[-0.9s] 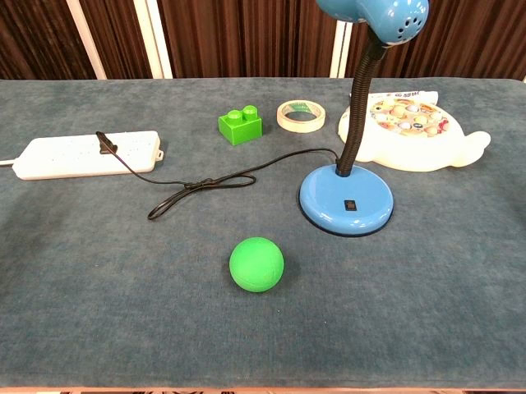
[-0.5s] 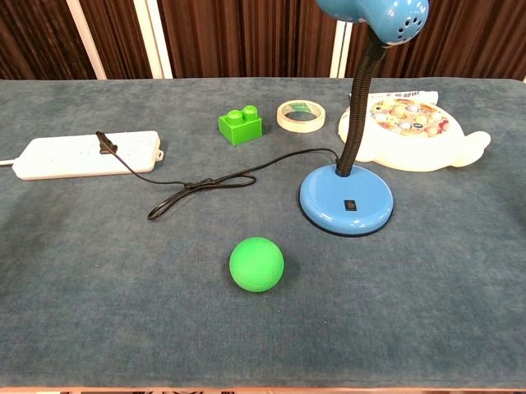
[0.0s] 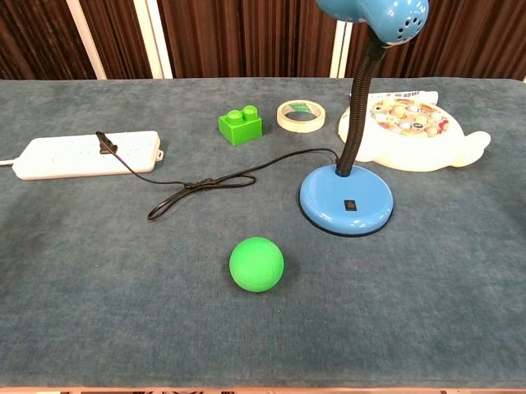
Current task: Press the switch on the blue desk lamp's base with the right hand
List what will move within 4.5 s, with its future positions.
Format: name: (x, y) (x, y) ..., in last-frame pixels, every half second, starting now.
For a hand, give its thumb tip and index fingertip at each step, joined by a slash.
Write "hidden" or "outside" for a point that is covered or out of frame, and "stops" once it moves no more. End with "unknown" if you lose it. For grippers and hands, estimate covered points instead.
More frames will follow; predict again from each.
right robot hand: outside outside (518, 223)/(460, 179) (416, 244)/(370, 205) (392, 231)/(353, 195) (389, 238)/(347, 202) (389, 244)/(346, 205) (391, 249)/(347, 208) (419, 220)/(377, 173) (440, 197)/(399, 146)

